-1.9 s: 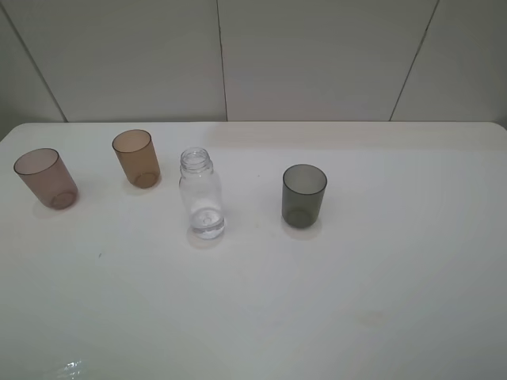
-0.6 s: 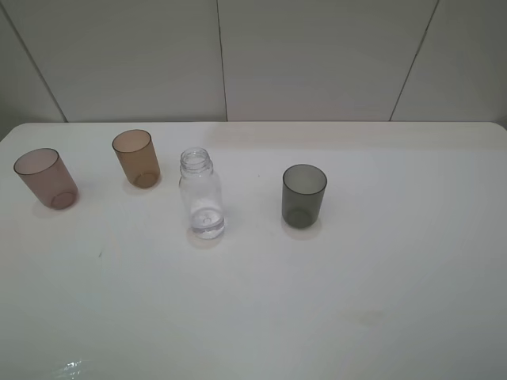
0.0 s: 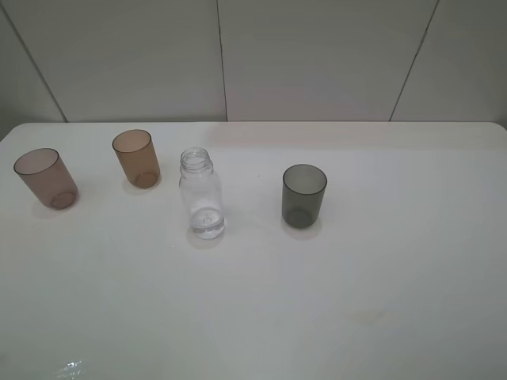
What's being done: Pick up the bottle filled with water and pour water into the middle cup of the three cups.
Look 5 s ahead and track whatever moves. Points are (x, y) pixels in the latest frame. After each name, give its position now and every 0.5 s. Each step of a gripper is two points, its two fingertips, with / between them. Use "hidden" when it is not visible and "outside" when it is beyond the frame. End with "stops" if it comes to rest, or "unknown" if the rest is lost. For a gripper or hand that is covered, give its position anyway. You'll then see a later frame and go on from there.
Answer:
black robot gripper: outside outside (147, 206)/(97, 176) (178, 228)/(132, 201) (191, 234)/(143, 212) (205, 234)/(157, 212) (222, 214)/(173, 194) (229, 206)/(180, 187) (230, 203)/(184, 185) (225, 200)/(188, 185) (222, 194)/(187, 181)

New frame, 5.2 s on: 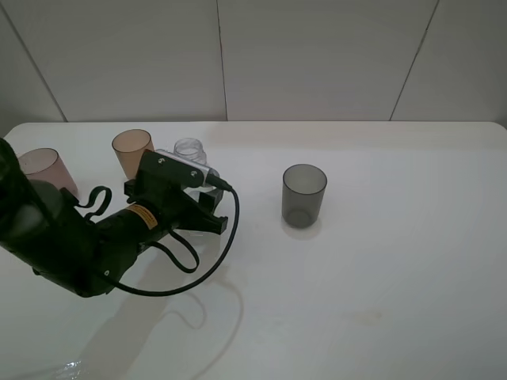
clear plastic bottle: (197, 188) (184, 135) (155, 109) (126, 83) (97, 81) (69, 79) (41, 78) (43, 83) (44, 89) stops
black robot gripper: (222, 192)/(186, 179) (218, 146)/(176, 132) (185, 123)/(147, 102) (153, 101)/(118, 73) (123, 99)/(91, 69) (94, 97)/(65, 65) (65, 95)/(38, 62) (66, 100)/(43, 65) (67, 105)/(48, 68) (66, 106)/(51, 67) (63, 109)/(53, 69)

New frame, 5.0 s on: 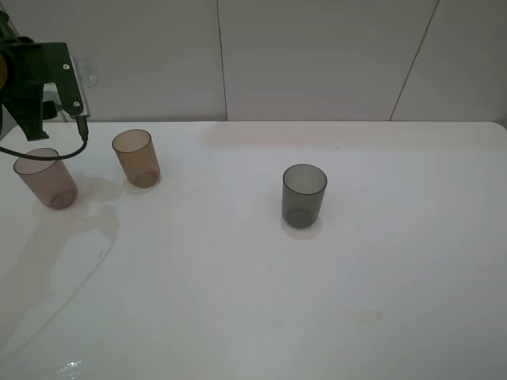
clear plastic bottle: (47, 90) (48, 98) (53, 107) (60, 104) (61, 104) (63, 104) (64, 102) (69, 101) (73, 100) stops
black robot gripper: (63, 109)/(53, 69) (60, 117)/(54, 76) (59, 128)/(58, 81) (67, 125)/(69, 78) (63, 125)/(71, 79) (63, 124)/(73, 79) (64, 123)/(74, 78) (69, 122)/(80, 76) (72, 121)/(85, 76) (70, 120)/(86, 77) (71, 119)/(89, 78)

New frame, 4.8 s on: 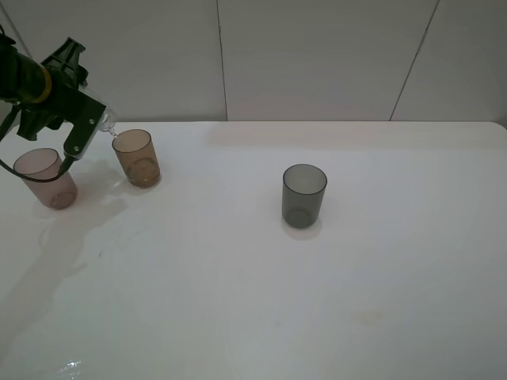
clear plastic bottle: (74, 99) (78, 97) (84, 97) (86, 89) (87, 88) (88, 88) (95, 91) (146, 58) (180, 103) (213, 152) (215, 169)
black robot gripper: (71, 120)/(88, 78) (72, 118)/(92, 78) (77, 117)/(101, 81) (76, 109)/(102, 74) (77, 107)/(105, 74) (78, 107)/(106, 74) (92, 112)/(116, 74) (166, 74)/(146, 38) (203, 118)/(175, 90) (239, 166)/(203, 147) (239, 181)/(204, 160)

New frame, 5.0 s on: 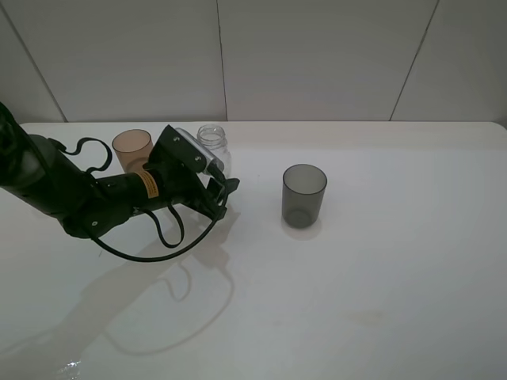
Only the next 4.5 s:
black robot gripper: (238, 182)/(204, 161) (241, 181)/(196, 154) (232, 122)/(181, 100) (167, 71)/(106, 52) outside outside outside outside outside outside

